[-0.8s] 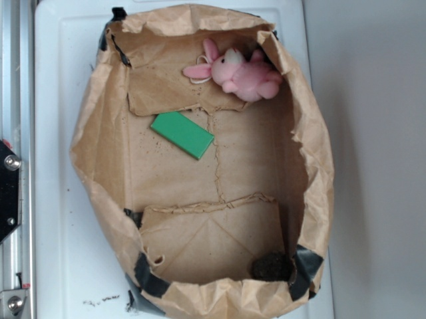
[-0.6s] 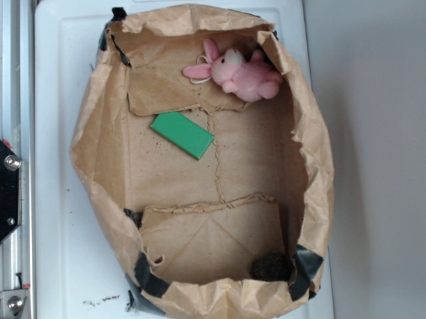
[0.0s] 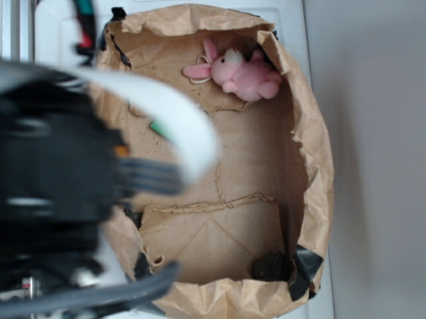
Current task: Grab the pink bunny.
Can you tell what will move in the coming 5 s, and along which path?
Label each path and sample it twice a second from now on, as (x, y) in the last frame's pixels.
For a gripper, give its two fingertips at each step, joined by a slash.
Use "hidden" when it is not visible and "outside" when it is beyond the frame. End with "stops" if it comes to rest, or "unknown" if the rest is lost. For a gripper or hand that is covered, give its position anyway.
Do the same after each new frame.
black robot gripper: (43, 266)/(30, 159) (170, 219)/(140, 109) (223, 183)/(184, 66) (224, 179)/(203, 66) (190, 152)/(197, 56) (221, 140)/(224, 47) (231, 136)/(232, 45) (237, 135)/(237, 48) (246, 134)/(244, 52) (249, 127)/(246, 56) (249, 115)/(246, 58)

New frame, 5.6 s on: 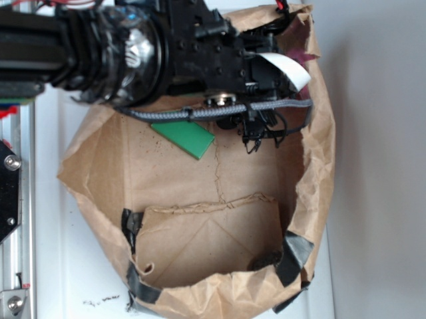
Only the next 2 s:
pink plush bunny: hidden hidden (216, 104) (195, 102) (192, 112)
black robot gripper: (249, 101)/(245, 61) (241, 106)/(238, 65) (216, 128)/(216, 86) (200, 129)/(198, 81) (210, 145)/(204, 88)

